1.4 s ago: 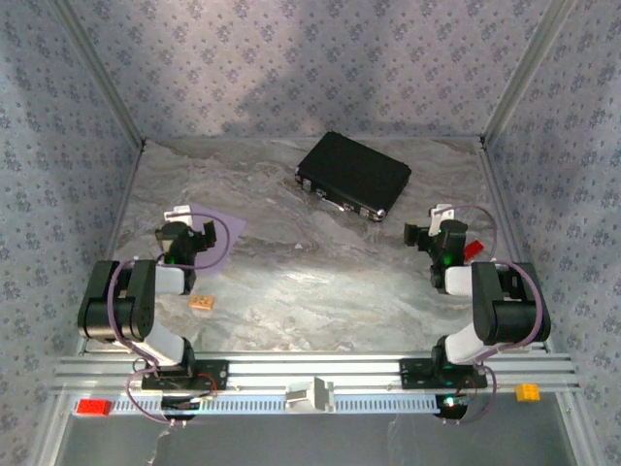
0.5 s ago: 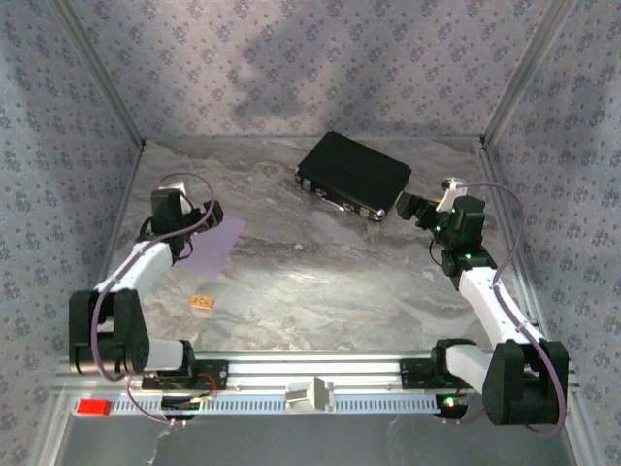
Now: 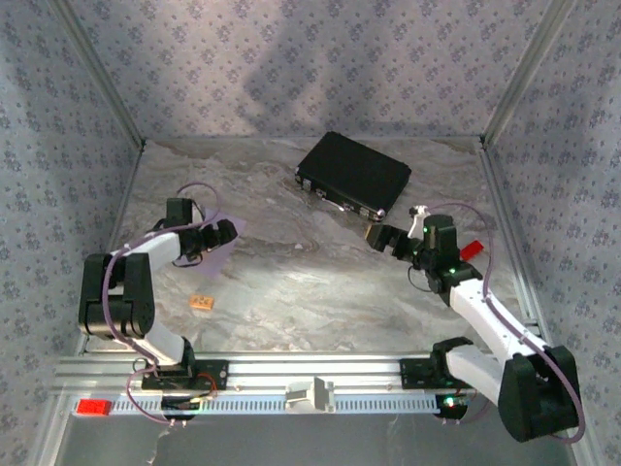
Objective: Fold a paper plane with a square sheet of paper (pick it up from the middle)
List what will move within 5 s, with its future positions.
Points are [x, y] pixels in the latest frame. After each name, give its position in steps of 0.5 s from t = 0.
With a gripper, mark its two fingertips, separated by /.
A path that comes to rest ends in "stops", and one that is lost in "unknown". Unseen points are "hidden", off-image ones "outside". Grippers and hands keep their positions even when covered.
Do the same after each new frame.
purple square paper sheet: [202, 239] [222, 243] [241, 248] [261, 252] [292, 263] [309, 273] stops
robot's left gripper: [206, 248]/[232, 234] [243, 251]/[267, 235] [262, 245]/[290, 234] [255, 255]/[284, 249] [284, 264]/[312, 253] [303, 275]/[333, 264] [299, 256]/[328, 250] [296, 267]/[327, 271] stops
robot's right gripper: [370, 231]/[395, 239] [381, 247]/[404, 262] [369, 252]/[391, 262] [352, 256]/[376, 262] [362, 251]/[387, 262] [370, 248]/[392, 264] stops

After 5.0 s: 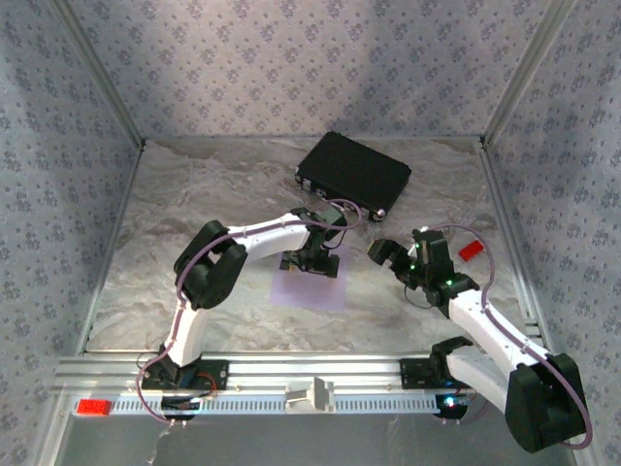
purple square paper sheet: [310, 275] [310, 275] [310, 275] [310, 275] [312, 273] [321, 262] [333, 261] [339, 266] [338, 271] [336, 274] [332, 276]
robot's left gripper: [294, 270]/[326, 275] [293, 270]/[326, 275] [294, 270]/[326, 275] [295, 270]/[324, 275] [304, 269]/[319, 271] [314, 260]/[328, 260] [326, 262]/[337, 258] [332, 267]/[342, 262] [330, 272]/[340, 267] [322, 276]/[336, 271] [314, 275]/[331, 271]
robot's right gripper: [372, 250]/[395, 267] [372, 250]/[395, 267] [374, 249]/[396, 266] [375, 249]/[398, 267] [382, 248]/[404, 268] [391, 243]/[410, 261] [394, 245]/[413, 261] [376, 248]/[396, 266] [365, 250]/[386, 267] [360, 252]/[381, 269] [357, 253]/[378, 269]

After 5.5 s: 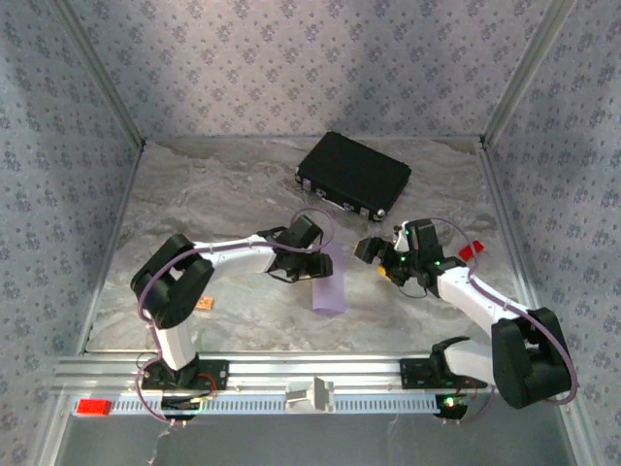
robot's right gripper: [356, 253]/[377, 269] [353, 255]/[372, 269] [349, 260]/[366, 272] [348, 262]/[360, 271] [340, 273]/[341, 274] [338, 277]/[338, 277] [338, 278]/[338, 278] [338, 278]/[338, 279] [346, 261]/[349, 263] [368, 259]/[371, 261] [367, 258]/[371, 261]

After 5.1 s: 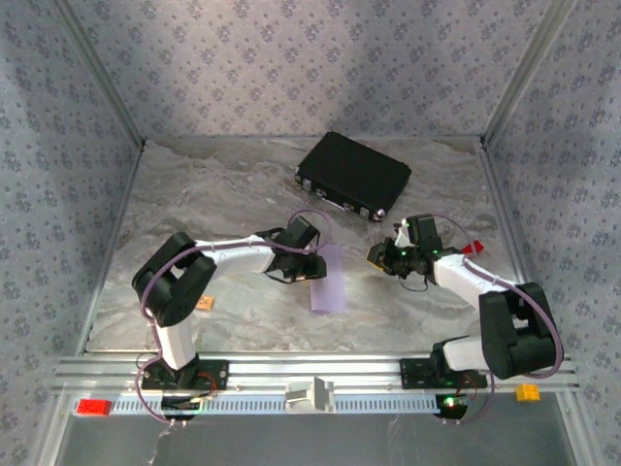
robot's left gripper: [309, 276]/[321, 274] [309, 276]/[321, 274] [309, 276]/[321, 274] [309, 276]/[321, 274] [308, 274]/[322, 272] [320, 256]/[320, 256] [330, 267]/[330, 267] [322, 278]/[322, 278] [323, 273]/[323, 273] [321, 267]/[321, 267] [324, 258]/[325, 258]
robot's right gripper: [367, 258]/[370, 261] [360, 261]/[363, 263] [339, 271]/[339, 272] [333, 274]/[333, 274] [338, 275]/[338, 275] stops

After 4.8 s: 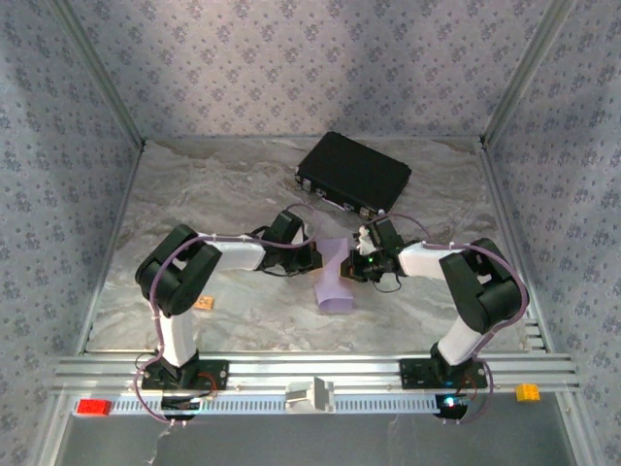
robot's left gripper: [322, 266]/[322, 266] [322, 260]/[322, 260] [324, 252]/[324, 252] [322, 253]/[322, 253] [315, 244]/[315, 244] [309, 234]/[309, 234] [324, 243]/[324, 243] [330, 270]/[330, 270] [325, 284]/[325, 284] [322, 282]/[322, 282] [329, 286]/[329, 286]

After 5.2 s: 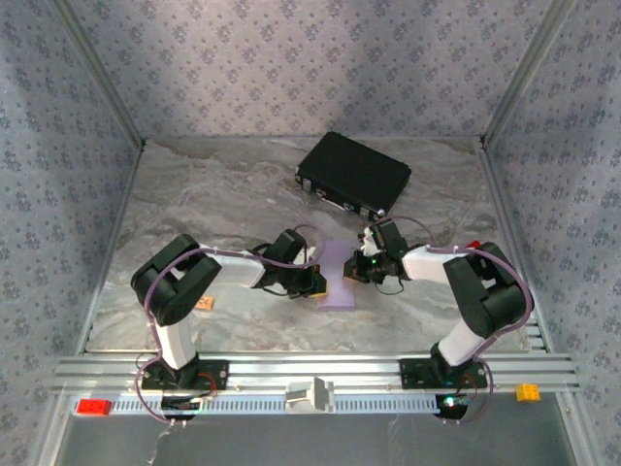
robot's left gripper: [327, 292]/[327, 292] [325, 294]/[325, 294] [328, 298]/[328, 298] [320, 310]/[320, 310] [313, 293]/[313, 293] [322, 256]/[322, 256] [329, 242]/[329, 242] [326, 247]/[326, 247] stops
robot's right gripper: [344, 274]/[345, 274] [344, 274]/[344, 274] [344, 274]/[344, 274] [344, 274]/[344, 274] [341, 273]/[341, 273] [351, 272]/[353, 272] [356, 291]/[362, 294] [348, 298]/[358, 304] [347, 298]/[357, 304] [342, 294]/[351, 300] [342, 299]/[352, 306]

